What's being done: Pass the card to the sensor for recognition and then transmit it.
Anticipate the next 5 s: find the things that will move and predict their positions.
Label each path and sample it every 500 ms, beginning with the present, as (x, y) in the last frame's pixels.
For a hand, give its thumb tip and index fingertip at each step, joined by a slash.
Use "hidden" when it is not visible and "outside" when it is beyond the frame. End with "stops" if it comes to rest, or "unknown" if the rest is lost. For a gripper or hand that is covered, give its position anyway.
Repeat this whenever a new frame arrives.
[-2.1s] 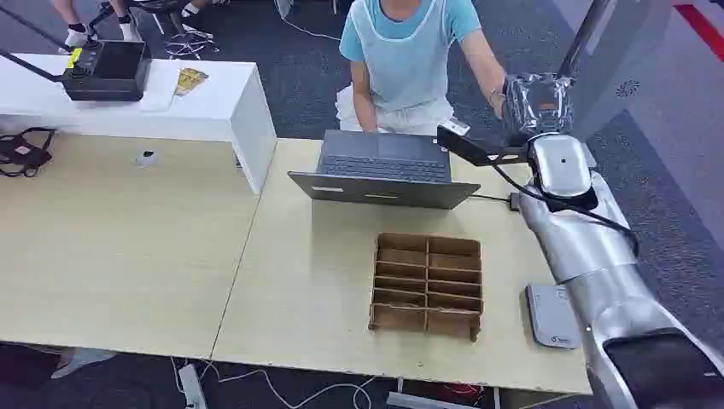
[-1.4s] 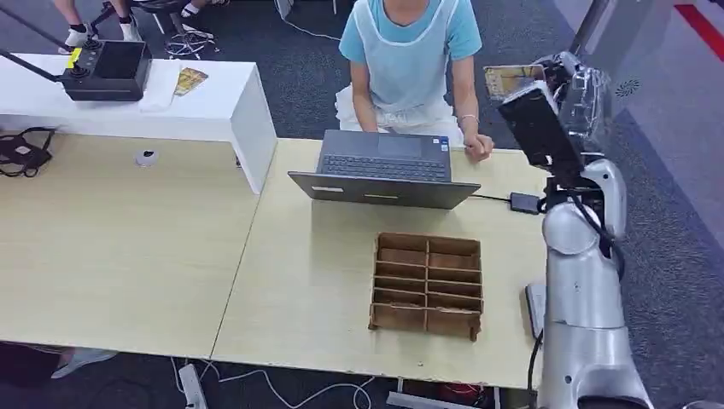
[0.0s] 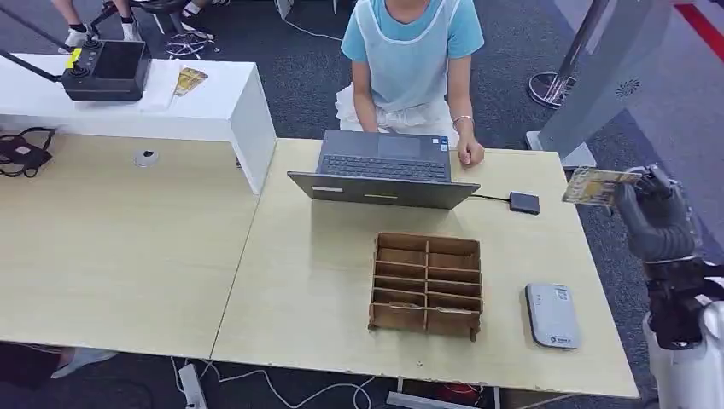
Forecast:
yellow printed card: (601, 188) (603, 217) (605, 246) (599, 266) (582, 270) (569, 274) (565, 278) (577, 282) (578, 291) (576, 298) (576, 306)
right robot hand: (624, 189)/(637, 176) (626, 216)/(635, 204) (627, 244)/(634, 231) (619, 264)/(625, 252) (600, 269)/(606, 259) (587, 273)/(594, 264) (583, 278)/(589, 269) (594, 281)/(601, 273) (595, 289)/(602, 282) (593, 297)/(601, 289) (593, 303)/(600, 295)

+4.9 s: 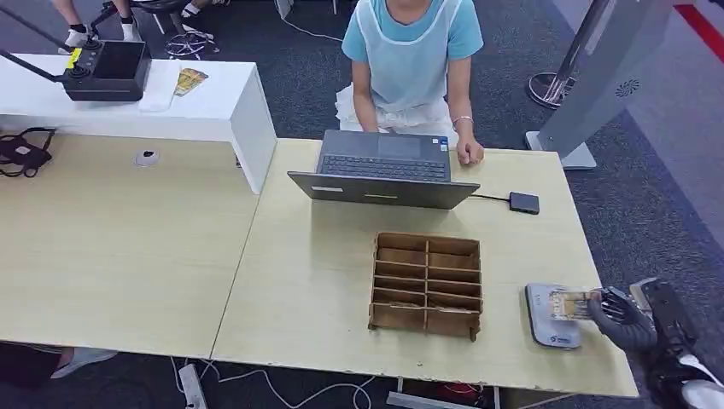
yellow printed card: (576, 305) (575, 307) (577, 314) (575, 315) (574, 315) (568, 313) (563, 301) (563, 295) (567, 287) (558, 264) (545, 236)
right robot hand: (593, 303)/(601, 295) (592, 305)/(600, 297) (593, 312)/(601, 304) (591, 313)/(599, 305) (590, 315)/(597, 307) (583, 309)/(591, 303) (581, 297)/(588, 291) (581, 292)/(588, 285) (585, 286)/(592, 278) (577, 262)/(583, 253) (567, 234)/(570, 224)

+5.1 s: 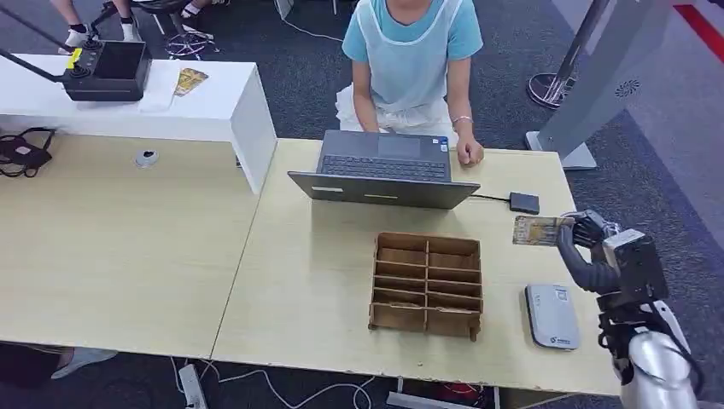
yellow printed card: (543, 230) (529, 202) (532, 160) hidden hidden hidden hidden (505, 92) (495, 97) (488, 102) (485, 107)
right robot hand: (565, 228)/(568, 218) (550, 203)/(555, 190) (550, 167)/(554, 153) (580, 116)/(584, 96) (610, 66)/(613, 40) (603, 56)/(605, 33) (551, 82)/(551, 64) (510, 92)/(508, 65) (499, 94)/(500, 47) (500, 93)/(514, 28) (520, 86)/(560, 6)
human hand: (462, 156)/(468, 163) (462, 156)/(468, 163) (462, 156)/(468, 163) (462, 155)/(468, 162) (462, 155)/(468, 162) (467, 153)/(472, 161) (482, 136)/(489, 143) (491, 115)/(502, 118) (482, 113)/(494, 115) (477, 112)/(488, 114) (476, 112)/(486, 116)

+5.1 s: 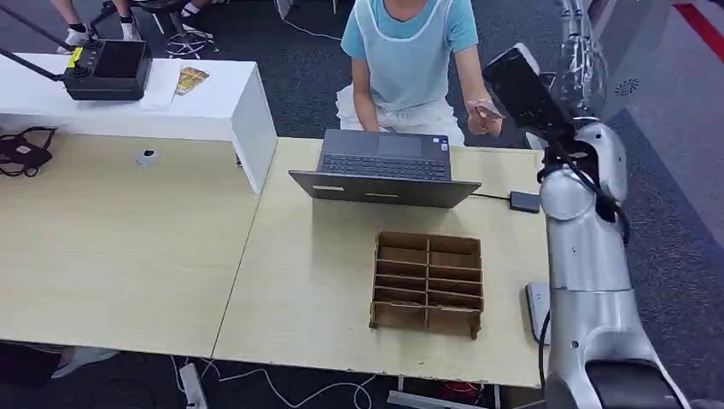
yellow printed card: (484, 108) (476, 137) (475, 139) (475, 140) stops
right robot hand: (524, 85)/(569, 2) (529, 94)/(631, 4) (531, 93)/(636, 4) (532, 93)/(639, 5) (588, 215)/(617, 129) (594, 308)/(591, 222) (571, 316)/(580, 231) (525, 313)/(565, 239) (482, 311)/(551, 247) (483, 313)/(543, 251) (500, 323)/(533, 267)
human hand: (476, 112)/(485, 116) (469, 145)/(476, 148) (468, 147)/(475, 150) (467, 148)/(475, 151) (468, 149)/(476, 151) (469, 150)/(477, 153) (469, 151)/(477, 154) stops

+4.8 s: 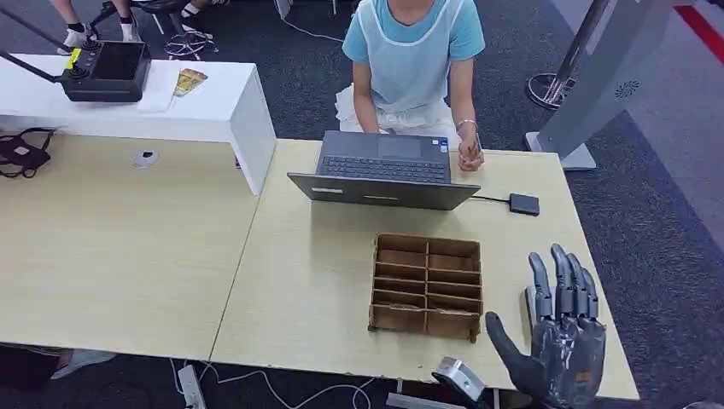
right robot hand: (490, 315)/(534, 254) (516, 336)/(532, 287) (563, 371)/(581, 310) (446, 336)/(454, 266) (439, 336)/(440, 268) (432, 336)/(427, 271) (433, 336)/(428, 272) (441, 336)/(438, 271) (449, 336)/(448, 270) stops

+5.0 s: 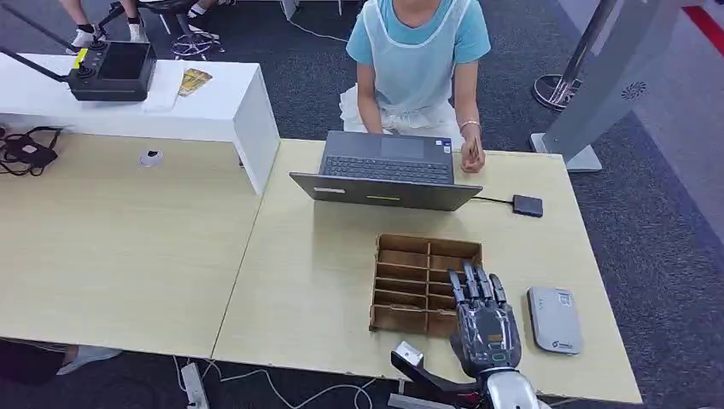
yellow printed card: (475, 147) (475, 147) (475, 147) (475, 147) (475, 147) (475, 147) (475, 147) (475, 147) (480, 137) (476, 127) (478, 143)
yellow printed card: (452, 310) (452, 310) (453, 310) (456, 311) (453, 308) (442, 301) (446, 298) (461, 291) (483, 270) (525, 216) (539, 170)
right robot hand: (454, 332)/(452, 272) (457, 322)/(457, 286) (459, 319)/(459, 296) (460, 316)/(460, 301) (459, 315)/(460, 302) (459, 313)/(457, 303) (466, 313)/(464, 302) (484, 309)/(484, 298) (508, 298)/(508, 282) (539, 244)/(540, 231) (552, 195)/(552, 183)
human hand: (469, 155)/(475, 158) (469, 155)/(475, 158) (469, 155)/(475, 158) (469, 155)/(475, 158) (469, 155)/(475, 158) (469, 155)/(475, 158) (469, 155)/(475, 158) (469, 155)/(475, 158) (471, 143)/(478, 146) (468, 133)/(475, 135) (468, 148)/(476, 151)

